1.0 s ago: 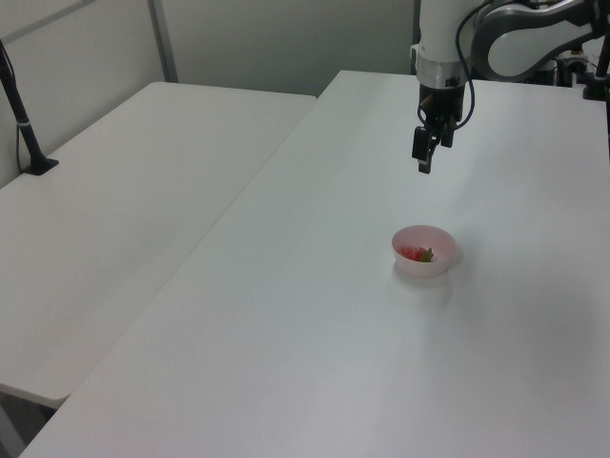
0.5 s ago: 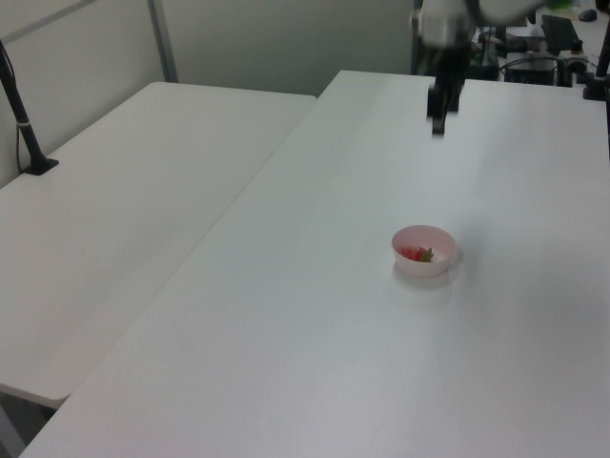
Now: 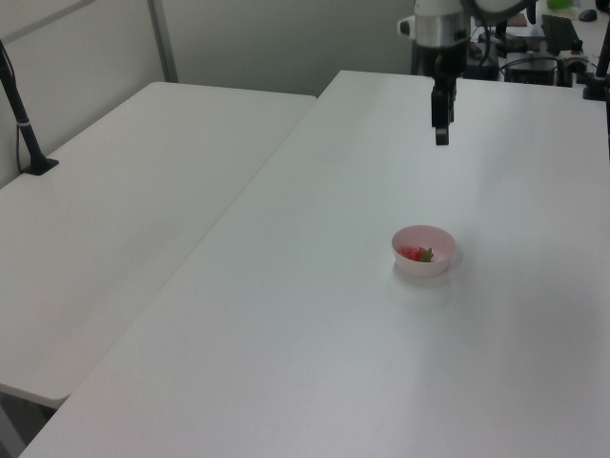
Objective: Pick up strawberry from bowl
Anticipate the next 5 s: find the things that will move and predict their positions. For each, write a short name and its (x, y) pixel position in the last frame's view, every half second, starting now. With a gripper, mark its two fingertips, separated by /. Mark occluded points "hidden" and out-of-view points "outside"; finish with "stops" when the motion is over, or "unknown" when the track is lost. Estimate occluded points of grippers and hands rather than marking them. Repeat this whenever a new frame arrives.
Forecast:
red strawberry: (417, 255) (417, 255) (417, 255) (417, 255) (418, 255) (421, 255) (420, 238) (419, 174) (443, 161) (443, 179) (443, 179)
gripper: (448, 125)/(443, 145) (445, 148)/(443, 171) (431, 211)/(431, 235) (425, 232)/(424, 254) (422, 250)/(420, 273) (421, 255)/(420, 269) (420, 238)/(418, 252) (421, 173)/(417, 185) (446, 159)/(441, 170) (444, 157)/(437, 176) (458, 69)/(443, 86)

